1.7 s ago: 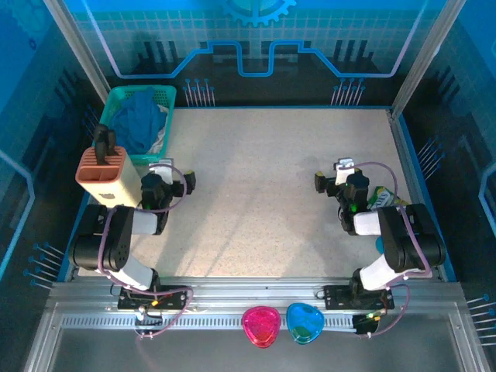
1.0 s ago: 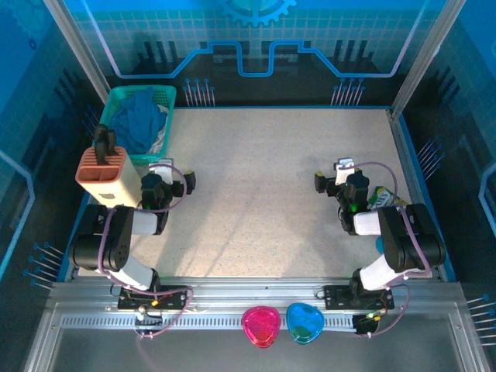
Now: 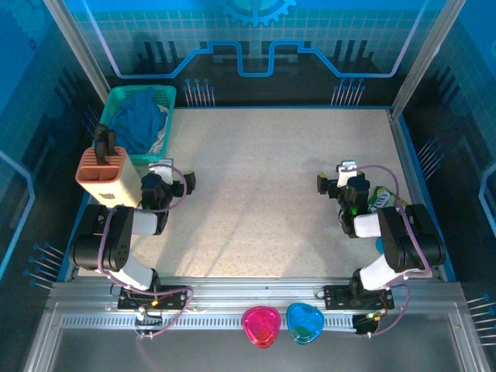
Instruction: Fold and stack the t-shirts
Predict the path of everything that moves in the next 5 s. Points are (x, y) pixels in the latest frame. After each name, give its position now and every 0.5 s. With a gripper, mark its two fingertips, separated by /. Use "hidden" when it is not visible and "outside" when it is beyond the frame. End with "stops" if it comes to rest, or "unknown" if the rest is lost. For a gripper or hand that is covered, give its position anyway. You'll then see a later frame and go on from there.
robot's left gripper: (164, 171)/(189, 172) (162, 171)/(188, 171) (140, 105)/(164, 96) (145, 110)/(162, 105) (143, 120)/(157, 117) (150, 125)/(150, 125) (146, 84)/(146, 84) (157, 81)/(171, 79) (153, 116)/(180, 112) (142, 118)/(166, 111) (137, 117)/(157, 110)
robot's right gripper: (324, 174)/(350, 172) (324, 171)/(351, 168) (323, 143)/(352, 142) (313, 165)/(340, 162) (311, 169)/(337, 165) (310, 170)/(336, 165) (311, 170)/(337, 165) (313, 171)/(339, 165) (312, 171)/(338, 165) (308, 174)/(334, 169) (305, 176)/(330, 172)

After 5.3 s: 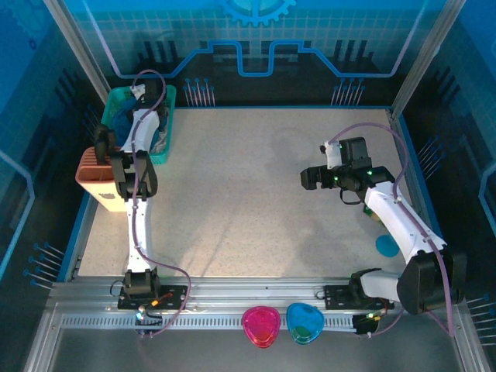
teal blue t-shirt: (136, 124) (137, 125) (137, 125) (142, 121) (162, 126) (216, 169) (245, 187) (243, 187) (241, 185) (240, 184) (252, 194)
robot's left gripper: (133, 119)/(153, 112) (132, 120)/(151, 112) (143, 118)/(143, 117) (132, 82)/(132, 82) (178, 89)/(178, 89) (268, 164)/(268, 164) (283, 176)/(309, 176) (228, 170)/(257, 170) (222, 204)/(244, 204) (238, 203)/(238, 203) (252, 210)/(253, 210)
robot's right gripper: (304, 177)/(329, 173) (304, 178)/(328, 174) (304, 177)/(329, 173) (307, 171)/(332, 165) (308, 171)/(334, 166) (308, 173)/(334, 169) (301, 184)/(325, 184) (270, 228)/(292, 225) (284, 218)/(286, 218) (313, 181)/(314, 181) (317, 145)/(317, 145)

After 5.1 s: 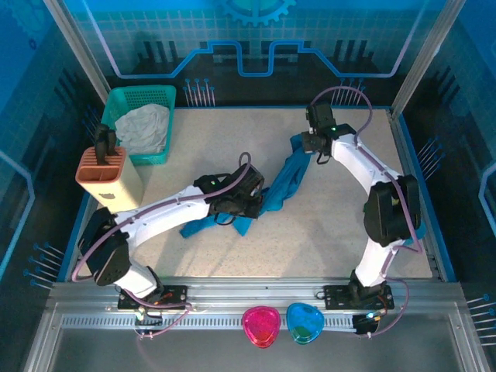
teal blue t-shirt: (253, 195) (267, 202) (277, 204) (278, 203) (279, 203) (279, 203) (275, 203) (265, 199) (245, 182) stops
robot's left gripper: (254, 209)/(255, 209) (290, 228)/(307, 236) (247, 203)/(275, 212) (199, 233)/(215, 231) (210, 234)/(222, 231) (209, 235)/(221, 232) (217, 233)/(217, 232) (203, 154)/(204, 154) (185, 109)/(188, 108) (181, 128)/(206, 123) (196, 173)/(220, 171)
robot's right gripper: (315, 141)/(315, 141) (318, 145)/(318, 145) (316, 158)/(339, 160) (308, 196)/(332, 198) (309, 201)/(332, 204) (309, 201)/(332, 204) (309, 201)/(332, 204) (309, 210)/(331, 213) (311, 215)/(331, 219) (316, 200)/(328, 203) (314, 195)/(316, 196)

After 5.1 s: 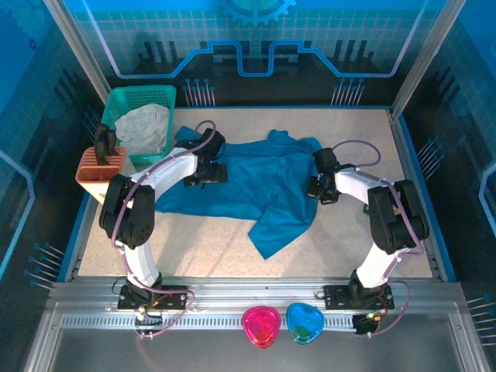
teal blue t-shirt: (244, 184) (255, 185) (266, 185) (276, 186) (278, 188) (279, 188) (279, 188) (279, 186) stops
robot's left gripper: (194, 181)/(219, 179) (196, 197)/(219, 194) (200, 202)/(223, 199) (200, 202)/(223, 198) (197, 206)/(224, 203) (199, 188)/(227, 185) (207, 193)/(233, 192) (207, 196)/(233, 195) (207, 200)/(232, 199) (207, 201)/(232, 199) (203, 205)/(229, 203)
robot's right gripper: (317, 194)/(317, 195) (353, 202)/(353, 202) (361, 195)/(361, 195) (363, 184)/(363, 185) (356, 173)/(373, 179) (314, 146)/(329, 136) (311, 144)/(321, 133) (314, 140)/(314, 140) (325, 120)/(325, 120) (350, 122)/(350, 122) (344, 141)/(358, 145)

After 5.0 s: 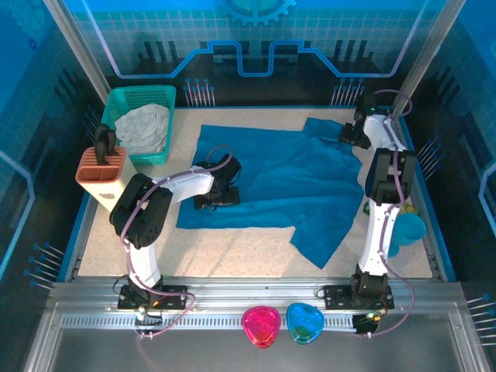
robot's left gripper: (204, 205)/(230, 202) (203, 207)/(229, 204) (202, 209)/(228, 206) (202, 211)/(228, 208) (198, 175)/(225, 171) (204, 165)/(229, 162) (203, 171)/(227, 165) (198, 163)/(221, 156) (191, 163)/(215, 155) (195, 160)/(217, 151) (199, 159)/(220, 151)
robot's right gripper: (343, 141)/(357, 145) (343, 168)/(343, 168) (345, 180)/(345, 180) (345, 182)/(346, 182) (333, 133)/(341, 136) (324, 180)/(332, 183) (323, 178)/(330, 181) (320, 155)/(327, 158) (324, 157)/(332, 161) (317, 138)/(326, 142) (317, 143)/(326, 146)

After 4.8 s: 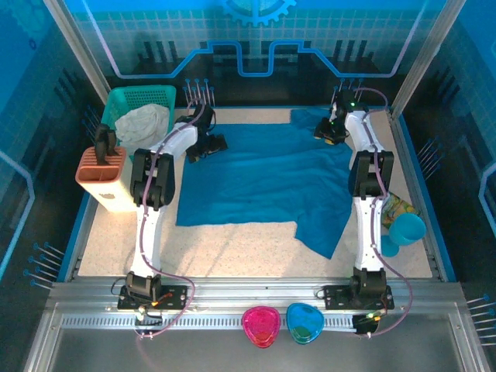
teal blue t-shirt: (274, 176) (274, 176) (274, 179) (274, 188) stops
robot's left gripper: (199, 159)/(221, 151) (201, 160)/(215, 155) (207, 165)/(207, 165) (204, 175)/(204, 175) (192, 177)/(212, 171) (189, 144)/(205, 141) (184, 148)/(198, 146) (189, 145)/(202, 145) (194, 146)/(194, 146) (197, 145)/(197, 145) (199, 151)/(200, 151)
robot's right gripper: (316, 138)/(324, 142) (323, 149)/(324, 149) (326, 155)/(326, 155) (330, 172)/(330, 172) (327, 176)/(334, 177) (333, 169)/(339, 171) (335, 178)/(340, 179) (336, 178)/(341, 179) (335, 176)/(339, 177) (328, 144)/(333, 145) (323, 156)/(327, 157)

